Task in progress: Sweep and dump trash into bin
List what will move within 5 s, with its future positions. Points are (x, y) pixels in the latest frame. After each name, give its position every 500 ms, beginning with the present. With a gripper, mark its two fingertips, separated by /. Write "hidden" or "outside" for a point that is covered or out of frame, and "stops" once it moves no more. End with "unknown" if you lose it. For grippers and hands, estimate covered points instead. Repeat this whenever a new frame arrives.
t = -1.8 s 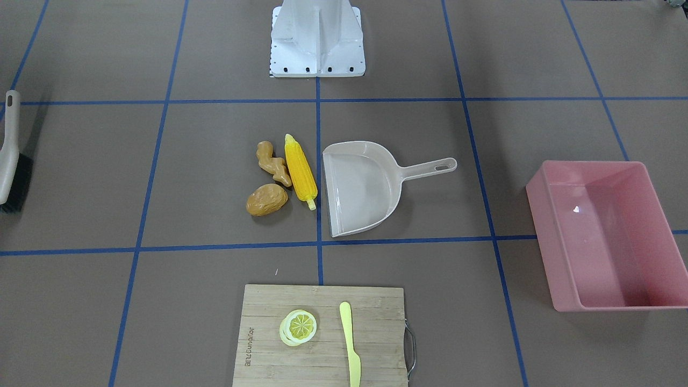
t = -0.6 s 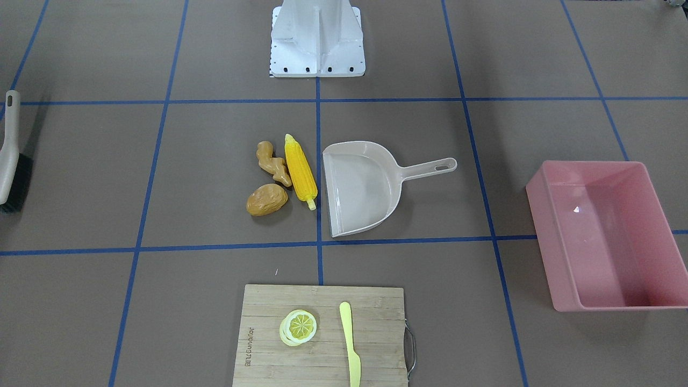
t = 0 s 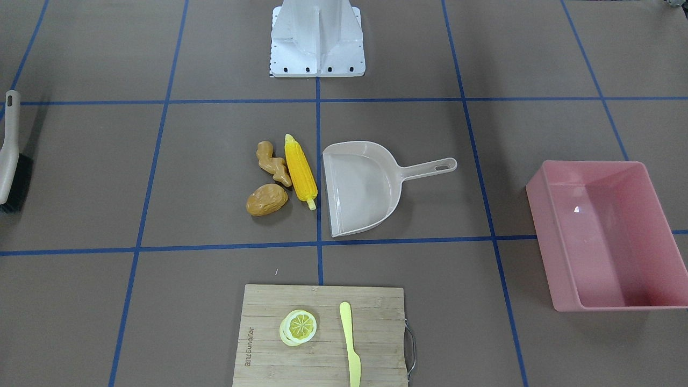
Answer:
robot's left gripper: outside outside outside outside/(676, 100) (655, 126)/(616, 98) (569, 150)/(535, 116) (489, 165)/(455, 130) (460, 167)/(439, 132) (452, 162)/(435, 128) (445, 171)/(432, 139) (411, 171)/(400, 140)
robot's right gripper: outside outside outside outside outside outside outside outside (12, 109)/outside (15, 110)/outside (29, 112)/outside

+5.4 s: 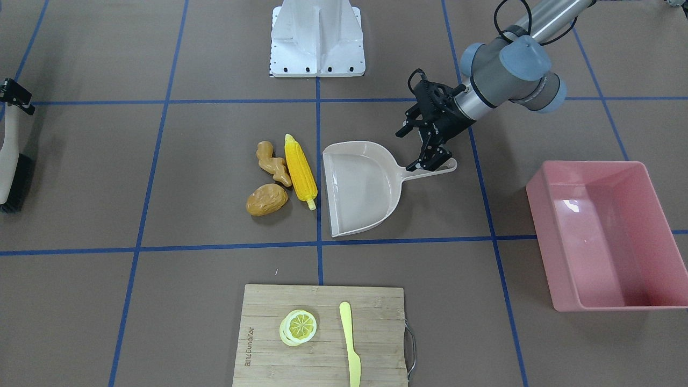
white hand brush with black bristles: (13, 161) (13, 161) (11, 160) (36, 156) (86, 150) (156, 146) (202, 146) (219, 152) (236, 155) (253, 156) (272, 156)
brown potato: (267, 200) (267, 200) (267, 200) (267, 200) (267, 200) (267, 200) (267, 200) (267, 200) (271, 200) (279, 200) (289, 202)
ginger root: (273, 163) (273, 163) (273, 163) (273, 163) (273, 163) (273, 163) (273, 163) (273, 163) (276, 163) (281, 161) (289, 159)
robot's left gripper: (406, 170)/(397, 139) (416, 179)/(405, 149) (415, 188)/(404, 157) (411, 187)/(402, 155) (410, 191)/(401, 159) (404, 192)/(394, 161) stops
robot's right gripper: (33, 112)/(0, 112) (30, 113)/(8, 113) (27, 113)/(14, 113) (36, 109)/(25, 109) (86, 97)/(75, 98) (161, 94)/(150, 95) (211, 86)/(200, 87) (230, 97)/(218, 98) (236, 111)/(225, 110) (252, 118)/(241, 117) (282, 110)/(271, 110)

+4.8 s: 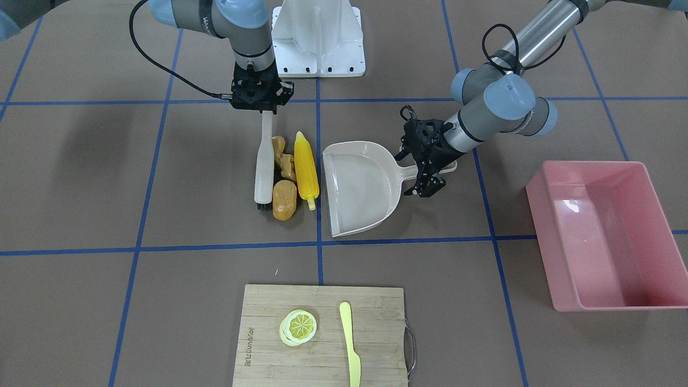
white hand brush with black bristles: (264, 157) (285, 155) (305, 153) (325, 152) (313, 152) (300, 152) (303, 174) (306, 195) (321, 194) (338, 180) (347, 168)
yellow corn cob: (306, 170) (322, 168) (337, 166) (352, 163) (345, 168) (338, 172) (339, 172) (341, 172) (347, 171) (353, 169) (355, 164)
brown potato: (284, 200) (299, 206) (314, 212) (330, 218) (330, 218) (330, 218) (332, 218) (334, 217) (347, 212) (363, 206) (371, 203)
ginger root: (284, 160) (298, 157) (312, 155) (326, 152) (319, 152) (312, 152) stops
robot's right gripper: (271, 113)/(261, 112) (299, 108)/(288, 108) (319, 104)/(308, 104) (335, 103)/(324, 103) (344, 98)/(333, 98) (313, 96)/(301, 96) (285, 127)/(273, 127) (297, 158)/(285, 159) (311, 143)/(301, 145) (333, 126)/(322, 128) (345, 114)/(334, 116)

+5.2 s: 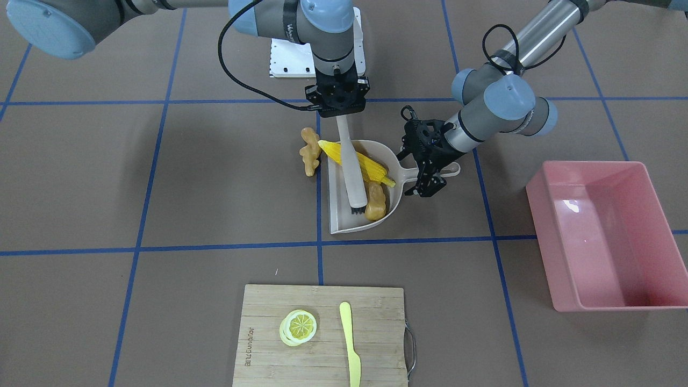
white hand brush with black bristles: (351, 162) (313, 145) (303, 137) (295, 131) (288, 124) (299, 127) (312, 131) (328, 135) (349, 139) (344, 138) (317, 128)
robot's right gripper: (345, 111)/(334, 113) (320, 90)/(309, 91) (303, 81)/(292, 79) (302, 76)/(291, 73) (305, 73)/(294, 70) (313, 71)/(303, 69) (326, 75)/(315, 73) (350, 84)/(339, 81) (377, 85)/(366, 82) (369, 81)/(357, 78) (331, 72)/(319, 69)

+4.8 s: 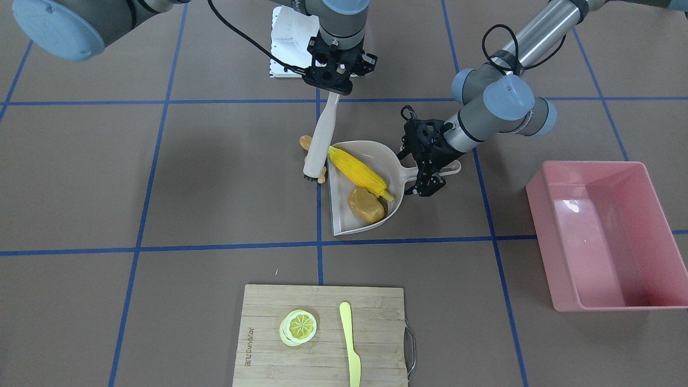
white hand brush with black bristles: (321, 132) (308, 121) (295, 111) (302, 115) (326, 129) (344, 138) (321, 136) (301, 135) (312, 132) (323, 130) (327, 129)
robot's left gripper: (405, 193)/(395, 161) (404, 192)/(394, 160) (402, 189)/(393, 159) (401, 188)/(393, 162) (401, 188)/(393, 162) (401, 188)/(393, 162) (399, 186)/(393, 162) (397, 181)/(392, 165) (397, 178)/(394, 165) stops
robot's right gripper: (343, 74)/(332, 70) (306, 61)/(295, 58) (300, 51)/(289, 48) (322, 65)/(312, 62) (347, 79)/(337, 75) (366, 83)/(355, 80) (368, 78)/(357, 74) (320, 78)/(309, 75) (307, 75)/(296, 73) (310, 72)/(299, 71) (336, 75)/(326, 75)

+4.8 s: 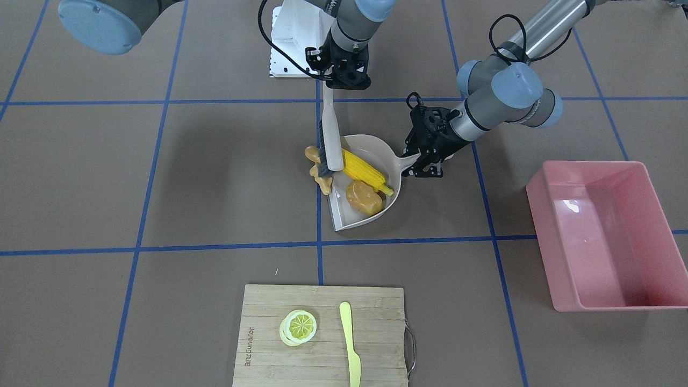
white hand brush with black bristles: (330, 128) (321, 130) (312, 133) (304, 140) (297, 147) (298, 150) (307, 148) (318, 146) (331, 143) (340, 143) (338, 155)
yellow corn cob: (358, 169) (358, 167) (358, 164) (361, 164) (363, 163) (364, 162) (364, 162) (367, 161) (370, 159) stops
ginger root: (319, 170) (319, 170) (319, 170) (319, 170) (319, 170) (321, 170) (324, 169) (331, 167) (340, 164) (349, 161) (350, 157)
robot's right gripper: (328, 75)/(318, 75) (339, 74)/(329, 74) (307, 76)/(296, 76) (282, 89)/(271, 90) (279, 98)/(269, 99) (281, 104)/(270, 106) (287, 103)/(277, 105) (303, 94)/(293, 97) (318, 90)/(308, 94) (323, 91)/(313, 94) (317, 100)/(307, 104)

